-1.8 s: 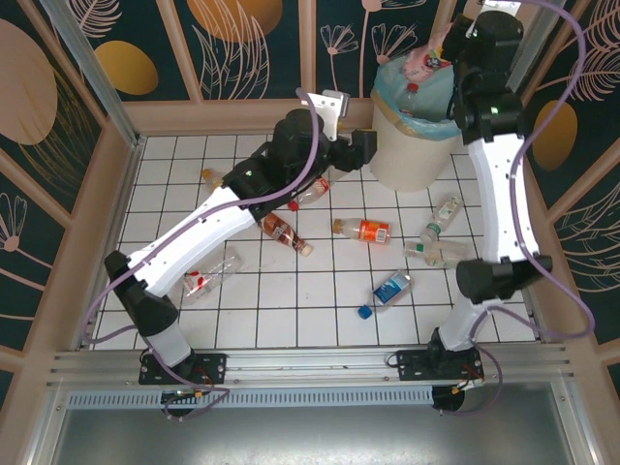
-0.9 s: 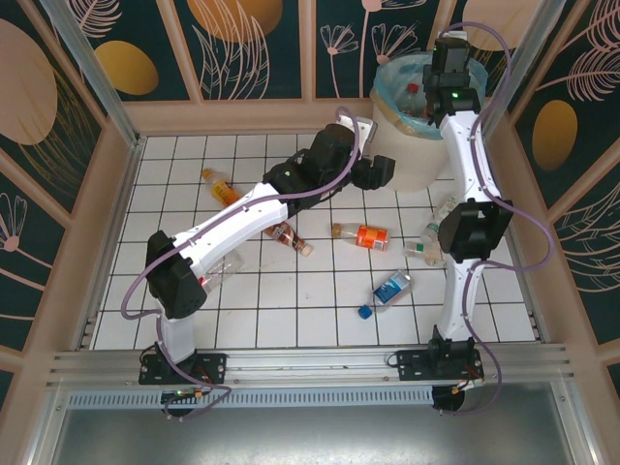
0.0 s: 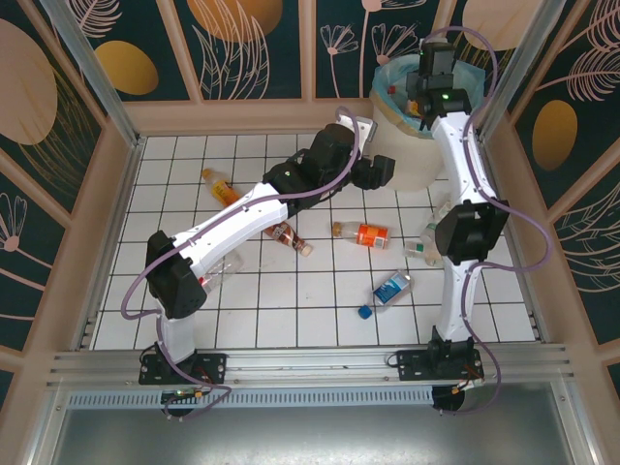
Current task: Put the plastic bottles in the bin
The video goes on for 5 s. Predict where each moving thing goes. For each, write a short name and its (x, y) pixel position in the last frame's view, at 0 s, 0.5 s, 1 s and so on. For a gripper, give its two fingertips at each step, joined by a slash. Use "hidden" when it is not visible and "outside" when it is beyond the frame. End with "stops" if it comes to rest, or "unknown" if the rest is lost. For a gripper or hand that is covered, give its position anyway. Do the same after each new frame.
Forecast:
clear cola bottle with red cap: (320, 185) (320, 185) (320, 185) (320, 185) (320, 185) (320, 185) (320, 185) (323, 184) (327, 178) (342, 156) (356, 135)
brown coffee bottle: (284, 232) (284, 232) (284, 232) (284, 232) (284, 232) (284, 232) (283, 234) (278, 240) (273, 248) (275, 244) (278, 240)
robot's left gripper: (362, 153)/(389, 162) (362, 153)/(389, 161) (340, 151)/(368, 159) (260, 198)/(290, 202) (221, 253)/(250, 251) (222, 262)/(251, 259) (224, 262)/(253, 259) (225, 262)/(253, 259) (224, 262)/(253, 259) (222, 244)/(251, 240) (242, 176)/(274, 176)
robot's right gripper: (422, 79)/(431, 79) (409, 96)/(429, 96) (421, 65)/(447, 67) (304, 178)/(320, 161) (288, 226)/(294, 208) (295, 218)/(296, 198) (295, 217)/(294, 197) (293, 216)/(292, 197) (293, 211)/(292, 202) (284, 185)/(286, 175) (321, 110)/(330, 100)

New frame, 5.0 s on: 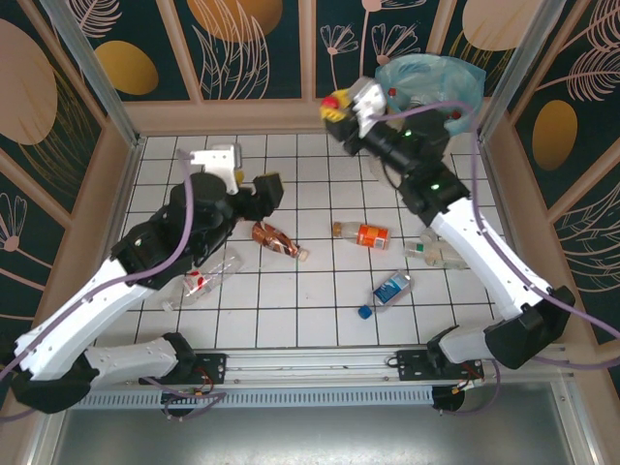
clear cola bottle with red cap: (356, 135) (380, 125) (403, 116) (426, 107) (426, 107) (426, 107) stops
robot's left gripper: (243, 174)/(275, 175) (321, 154)/(350, 160) (334, 171)/(361, 177) (334, 176)/(361, 182) (334, 174)/(361, 181) (332, 172)/(360, 178) (325, 175)/(354, 181) (323, 176)/(352, 182) (320, 179)/(348, 185) (305, 174)/(335, 179) (259, 211)/(290, 216)
robot's right gripper: (323, 108)/(332, 98) (448, 23)/(458, 21) (446, 69)/(453, 72) (429, 89)/(438, 91) (424, 89)/(442, 93) (407, 82)/(427, 85) (411, 85)/(421, 86) (410, 94)/(422, 95) (414, 101)/(424, 103) (417, 73)/(439, 77) (356, 190)/(375, 183)

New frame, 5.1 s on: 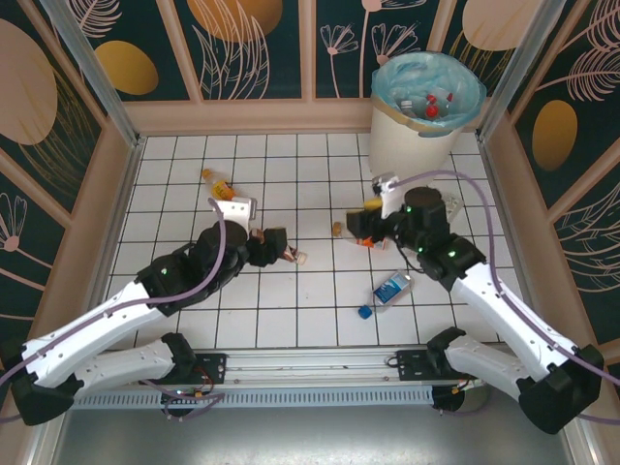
clear bottle with white cap and red-white label: hidden (205, 277) (205, 277) (205, 277) (205, 284) (257, 271) (317, 210) (376, 139) (436, 68) (423, 76) (399, 99)
robot's left gripper: (250, 225)/(281, 229) (222, 267)/(249, 263) (157, 258)/(185, 244) (144, 257)/(173, 242) (152, 250)/(183, 237) (166, 239)/(199, 228) (264, 203)/(294, 213) (301, 197)/(325, 217) (307, 189)/(334, 207) stops
robot's right gripper: (347, 212)/(364, 204) (288, 270)/(300, 254) (215, 299)/(216, 268) (199, 303)/(192, 274) (217, 296)/(212, 273) (261, 295)/(265, 275) (302, 247)/(310, 230) (354, 169)/(370, 158) (428, 54)/(447, 51) (430, 55)/(459, 52) (431, 53)/(451, 52)

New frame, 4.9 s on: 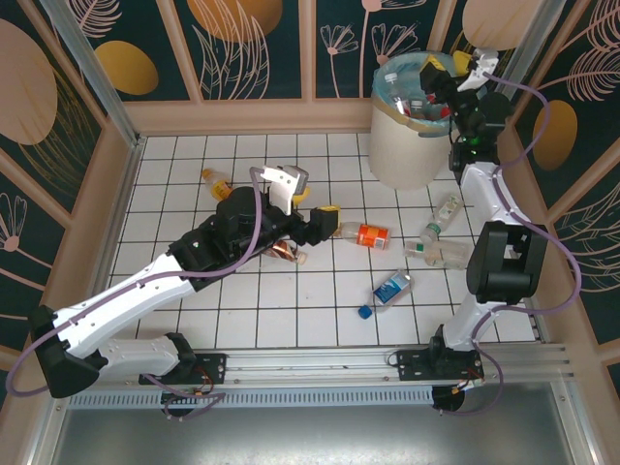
blue-label bottle with blue cap: (387, 292) (387, 292) (387, 292) (387, 292) (387, 292) (387, 292) (387, 292) (387, 293) hidden hidden (453, 85)
robot's left gripper: (309, 190)/(338, 207) (300, 190)/(331, 204) (288, 217)/(319, 224) (275, 243)/(304, 251) (266, 241)/(293, 265) (272, 263)/(285, 300) (265, 265)/(277, 301) (262, 264)/(275, 300) (276, 235)/(295, 271) (334, 147)/(366, 183) (352, 138)/(388, 168)
robot's right gripper: (431, 56)/(455, 54) (405, 74)/(421, 74) (358, 150)/(380, 145) (349, 248)/(369, 238) (362, 292)/(365, 265) (374, 321)/(368, 295) (369, 322)/(359, 299) (365, 314)/(360, 304) (337, 263)/(338, 252) (403, 97)/(414, 91) (444, 51)/(455, 50)

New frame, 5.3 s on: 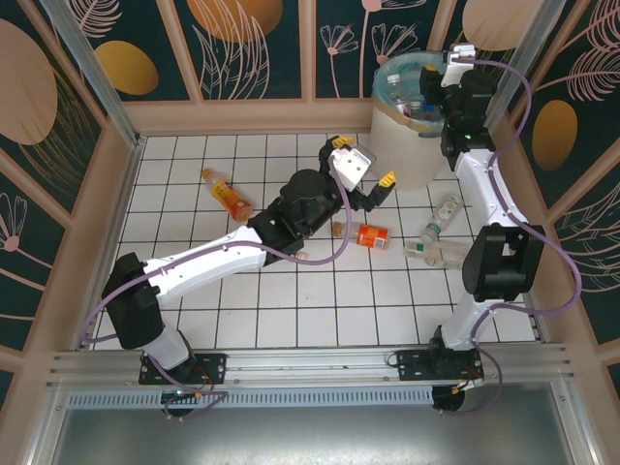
brown coffee bottle: (274, 245) (274, 245) (274, 245) (275, 246) (275, 246) (278, 237) (281, 213) (279, 205) (276, 201) (278, 201) (286, 198)
robot's left gripper: (354, 142)/(390, 171) (349, 149)/(385, 175) (294, 156)/(328, 185) (272, 211)/(281, 246) (263, 232)/(267, 261) (265, 237)/(268, 255) (272, 208)/(283, 227) (274, 196)/(287, 216) (275, 198)/(287, 219) (274, 199)/(287, 220) (269, 193)/(289, 226)
robot's right gripper: (430, 66)/(449, 65) (426, 62)/(444, 61) (358, 99)/(374, 95) (352, 201)/(364, 196) (358, 208)/(370, 202) (357, 212)/(368, 207) (349, 200)/(358, 195) (328, 198)/(335, 188) (296, 198)/(306, 183) (278, 182)/(282, 176) (288, 179)/(294, 170)

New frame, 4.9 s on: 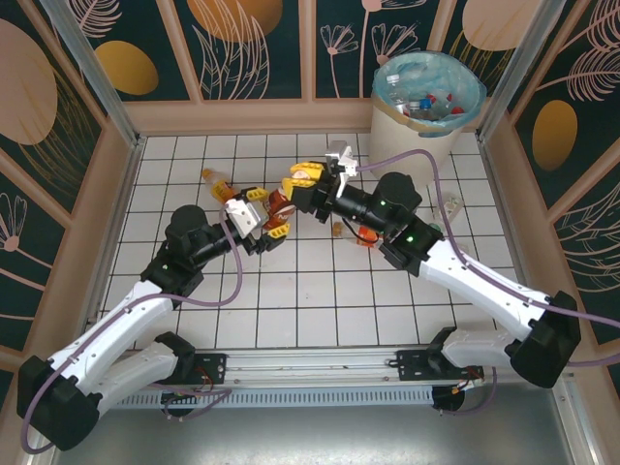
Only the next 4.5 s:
brown coffee bottle: (284, 199) (294, 194) (390, 77) (433, 87) (433, 88) (429, 95) (428, 96) (429, 96) (426, 101) hidden
robot's left gripper: (272, 195)/(288, 222) (257, 188)/(284, 222) (256, 186)/(284, 219) (259, 187)/(286, 220) (261, 188)/(288, 221) (263, 190)/(288, 223) (264, 191)/(289, 224) (264, 191)/(289, 224) (260, 189)/(287, 220) (219, 154)/(259, 152)
robot's right gripper: (285, 180)/(291, 172) (296, 170)/(303, 162) (397, 41)/(411, 37) (428, 48)/(440, 47) (428, 39)/(440, 37) (416, 62)/(433, 58) (402, 58)/(422, 55) (417, 69)/(418, 69) (405, 66)/(419, 67) (374, 75)/(394, 72)

